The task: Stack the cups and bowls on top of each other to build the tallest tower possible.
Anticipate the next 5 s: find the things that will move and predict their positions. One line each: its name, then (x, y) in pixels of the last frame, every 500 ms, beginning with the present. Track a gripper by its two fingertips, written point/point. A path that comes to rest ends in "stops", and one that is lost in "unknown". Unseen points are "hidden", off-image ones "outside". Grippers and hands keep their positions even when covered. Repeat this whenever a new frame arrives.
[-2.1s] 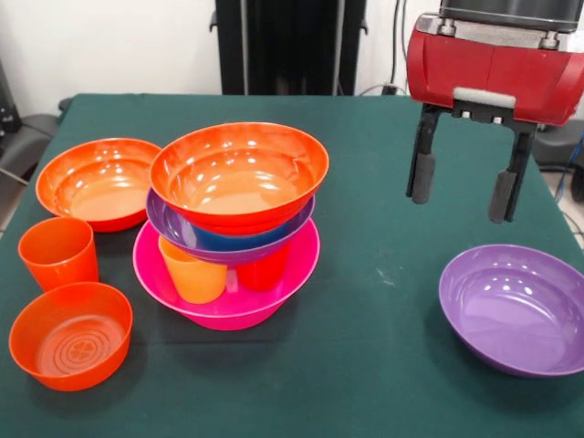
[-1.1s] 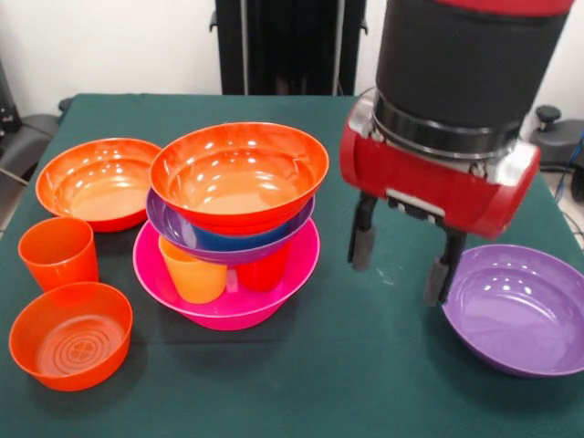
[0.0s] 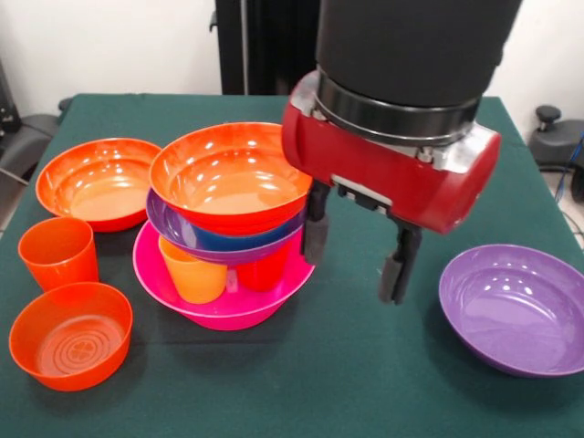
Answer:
gripper: (382, 303)/(324, 273) (368, 313)/(312, 280) (368, 359)/(310, 329) (399, 385)/(340, 357) (419, 396)/(363, 371) (399, 408)/(345, 384) (364, 408)/(313, 385) (349, 419)/(300, 398) outside/(288, 416) (321, 436)/(271, 417) (271, 434)/(222, 415)

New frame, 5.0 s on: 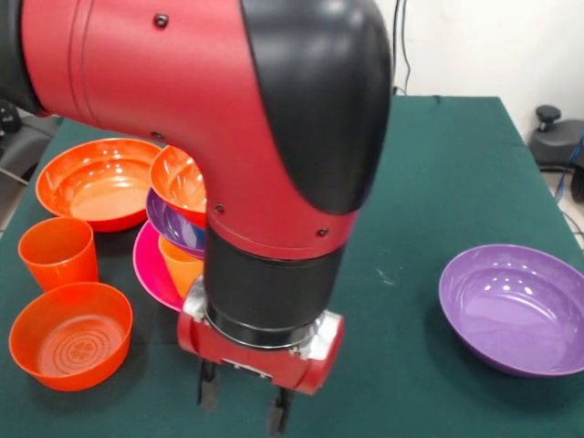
gripper: (273, 434)/(223, 415) (237, 423)/(189, 405) (182, 394)/(137, 374) (158, 372)/(114, 354) (136, 373)/(92, 356) (114, 377)/(72, 360) (124, 375)/(85, 359) (142, 381)/(105, 367) (142, 387)/(105, 373) (136, 379)/(98, 366) (127, 374)/(89, 361)

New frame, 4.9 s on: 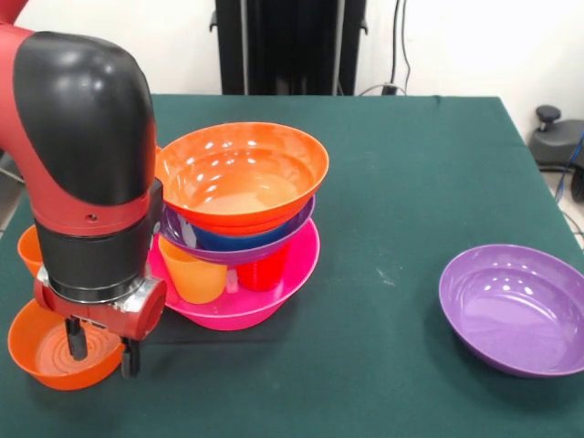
small orange bowl: (69, 336) (69, 336) (69, 336) (70, 336) (71, 337) (75, 346) (69, 352) (60, 364) (52, 367) (30, 318) (9, 252)
gripper: (129, 375)/(92, 362) (124, 370)/(88, 357) (138, 370)/(102, 357) (152, 371)/(117, 360) (154, 372)/(119, 360) (129, 368)/(129, 368) (125, 372)/(125, 372) (114, 386)/(114, 386) (105, 379)/(105, 379) (85, 340)/(85, 340) (36, 265)/(36, 265)

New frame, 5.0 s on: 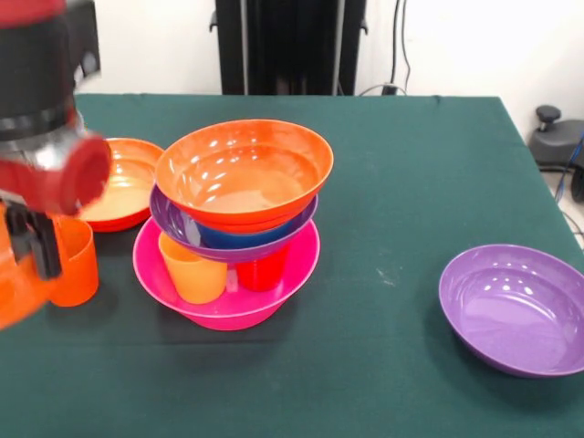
small orange bowl: (9, 267) (9, 114) (45, 20) (116, 5) (227, 20) (261, 49) (248, 68) (239, 91) (251, 132) (264, 145) (254, 142)
gripper: (46, 283)/(46, 283) (21, 156)/(21, 156) (85, 3)/(85, 3) outside outside (348, 34)/(348, 34) (328, 62)/(328, 62) (311, 86)/(311, 86) (321, 135)/(321, 135) (330, 152)/(330, 152) (316, 152)/(316, 152)

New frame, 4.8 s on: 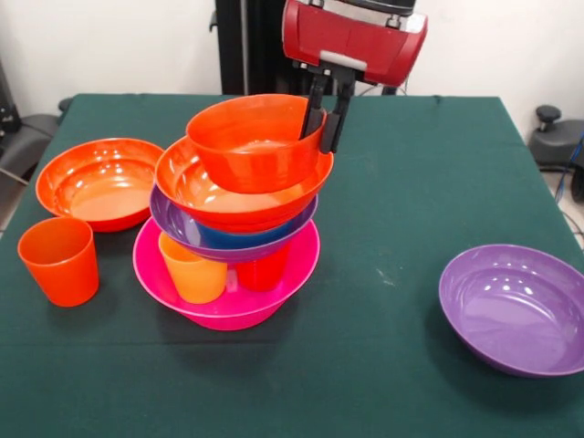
small orange bowl: (256, 142) (248, 140) (247, 139) (245, 135) (244, 132) (237, 138) (231, 147) (233, 149) (234, 153) (234, 159) (236, 166)
gripper: (322, 152)/(322, 152) (309, 151)/(309, 151) (304, 152)/(304, 152) (301, 148)/(301, 148) (295, 146)/(295, 146) (292, 149)/(292, 149) (279, 157)/(279, 157) (283, 160)/(283, 160) (284, 160)/(284, 160) (283, 168)/(283, 168) (292, 177)/(271, 169)

